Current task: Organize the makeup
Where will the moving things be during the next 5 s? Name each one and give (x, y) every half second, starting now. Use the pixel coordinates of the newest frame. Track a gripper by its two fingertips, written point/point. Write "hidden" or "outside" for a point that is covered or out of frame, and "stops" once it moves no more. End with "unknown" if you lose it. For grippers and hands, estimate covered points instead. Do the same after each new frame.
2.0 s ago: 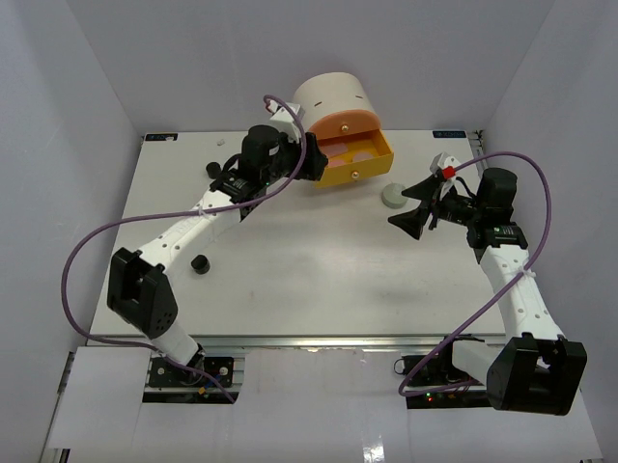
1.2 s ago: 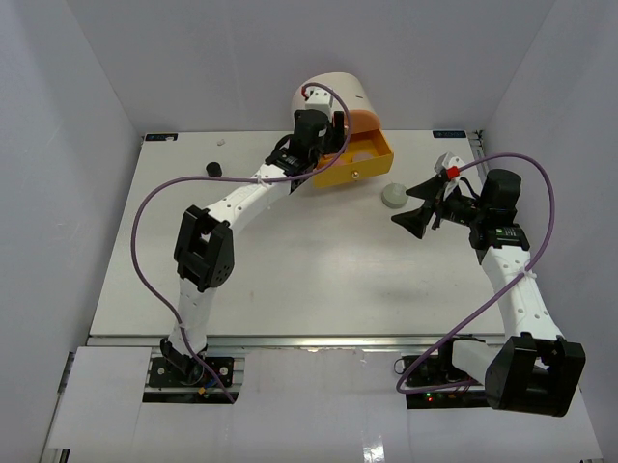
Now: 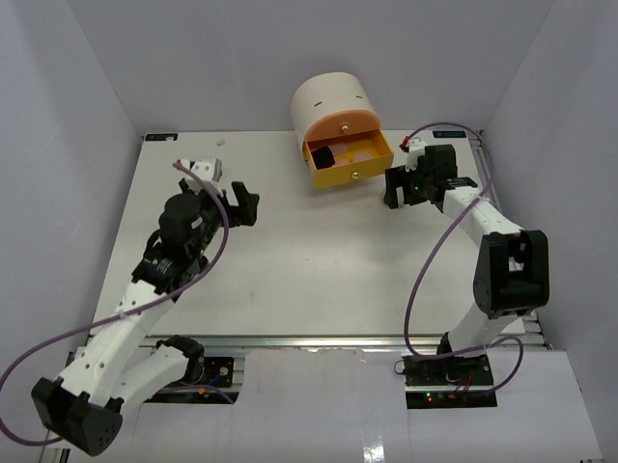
yellow drawer: (349, 159) (349, 159) (349, 158) (349, 158) (349, 159) (349, 159) (349, 159) (349, 159) (349, 159) (349, 159) (342, 148)
pale green round puff: (394, 196) (394, 196) (394, 196) (394, 196) (399, 199) (390, 188) (369, 163) (351, 147) (345, 150) (345, 150) hidden
robot's left gripper: (224, 191)/(258, 194) (210, 214)/(244, 217) stops
robot's right gripper: (386, 200)/(411, 193) (385, 194)/(410, 191) (383, 201)/(410, 200) (384, 201)/(408, 200) (388, 213)/(411, 209) (379, 183)/(400, 169) (348, 147)/(369, 133) (348, 153)/(370, 139) (353, 181)/(354, 172) (364, 201)/(363, 200) (350, 167)/(350, 162)

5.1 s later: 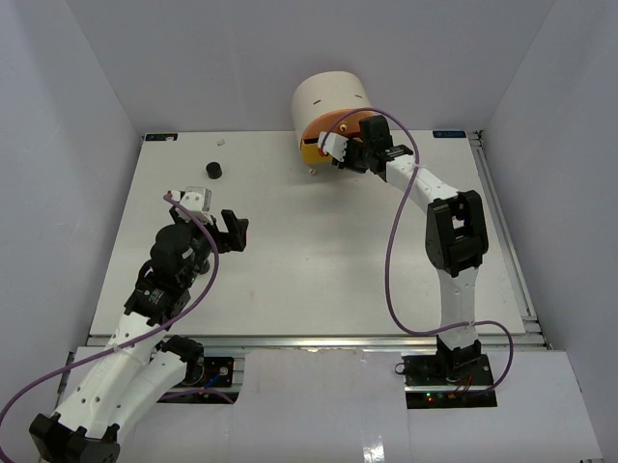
cream cylindrical drawer organizer: (336, 121) (334, 119) (334, 119) (334, 118) (334, 118) (334, 119) (334, 119) (339, 127) (345, 138) (351, 148) (351, 148)
yellow drawer: (341, 147) (339, 142) (339, 142) (339, 141) (340, 140) (340, 141) (340, 141) (346, 150) (355, 162) (357, 174) (357, 174)
gray-green drawer: hidden (338, 159) (338, 159) (338, 159) (339, 157) (339, 158) (339, 158) (345, 167) (353, 180) (356, 191) (357, 194)
robot's left gripper: (213, 215)/(246, 219) (213, 215)/(246, 219) (213, 216)/(246, 219) (208, 214)/(241, 216) (204, 214)/(237, 215) (204, 215)/(237, 215) (205, 216)/(238, 216) (205, 216)/(238, 216) (209, 217)/(241, 218) (229, 215)/(259, 221) (304, 186)/(327, 202)
robot's right gripper: (346, 163)/(348, 155) (338, 162)/(349, 146) (339, 177)/(359, 167) (336, 171)/(350, 174) (331, 164)/(340, 169) (337, 162)/(345, 167) (338, 160)/(345, 165) (341, 159)/(344, 161) (354, 177)/(357, 180) (356, 191)/(359, 193) (357, 196)/(360, 198)

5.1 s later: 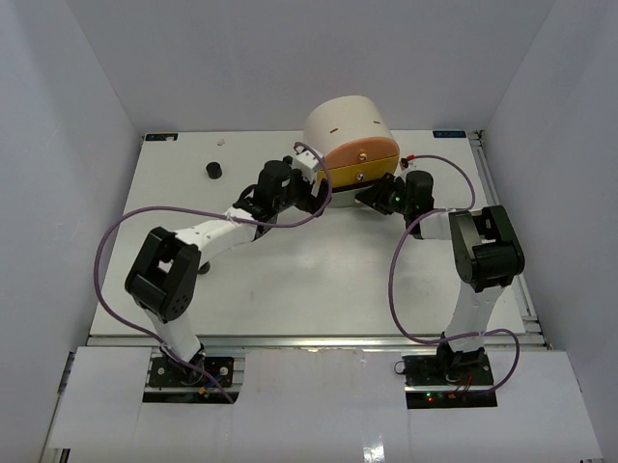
small black jar: (213, 171) (213, 171) (213, 171) (213, 171) hidden hidden (215, 173) (241, 181) (302, 184) hidden hidden
robot's left gripper: (307, 181)/(330, 198) (308, 159)/(334, 173) (306, 159)/(333, 172) (295, 158)/(324, 171) (216, 175)/(242, 169) (203, 174)/(228, 166) (208, 170)/(222, 166) (221, 186)/(235, 182) (303, 181)/(319, 181) (339, 185)/(355, 185) (336, 184)/(362, 186)
robot's right gripper: (357, 197)/(361, 199) (361, 204)/(365, 206) (364, 214)/(368, 215) (359, 213)/(376, 218) (374, 210)/(393, 197) (373, 231)/(384, 206) (374, 233)/(384, 207) (380, 234)/(391, 209) (383, 235)/(395, 211) (388, 234)/(402, 210) (387, 240)/(398, 214)

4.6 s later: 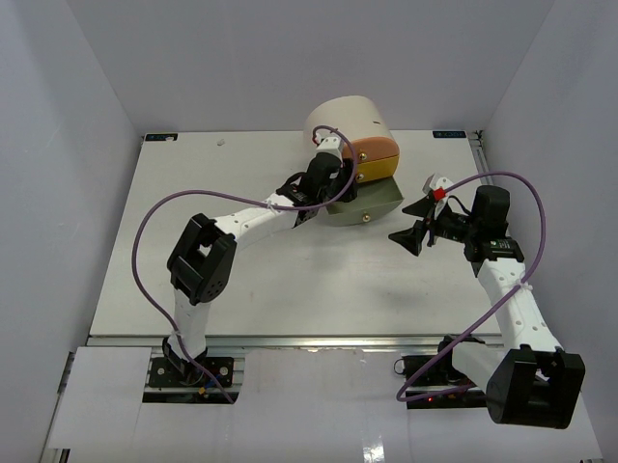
small black jar: hidden hidden (200, 264) (200, 264) (200, 264) (211, 267) (296, 221) (351, 200) (355, 203) (354, 205) hidden
robot's left gripper: (338, 185)/(357, 185) (333, 186)/(360, 189) (209, 184)/(243, 185) (161, 213)/(198, 210) (160, 217)/(197, 214) (161, 222)/(197, 218) (198, 217)/(231, 218) (259, 228)/(286, 234) stops
robot's right gripper: (389, 234)/(402, 210) (382, 245)/(391, 218) (300, 289)/(297, 258) (207, 280)/(214, 254) (196, 273)/(207, 250) (199, 275)/(204, 261) (292, 224)/(296, 207) (353, 204)/(365, 194) (345, 199)/(361, 187) (356, 215)/(357, 205) (366, 239)/(366, 239)

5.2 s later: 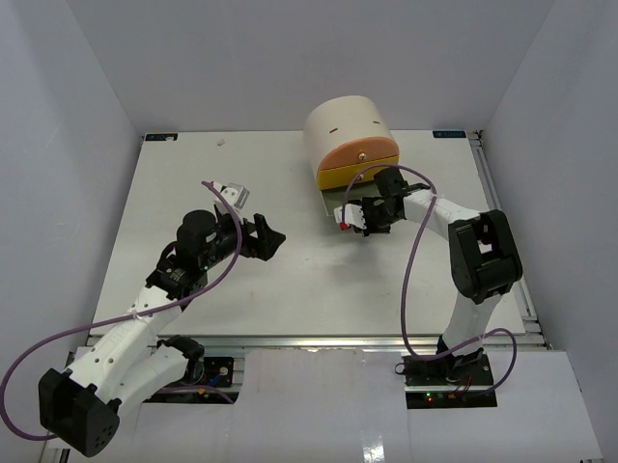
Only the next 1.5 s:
gray-green drawer: (362, 203) (358, 191) stops
robot's right gripper: (363, 232)/(363, 231) (354, 207)/(355, 200) (353, 209)/(356, 197) (411, 202)/(438, 181)

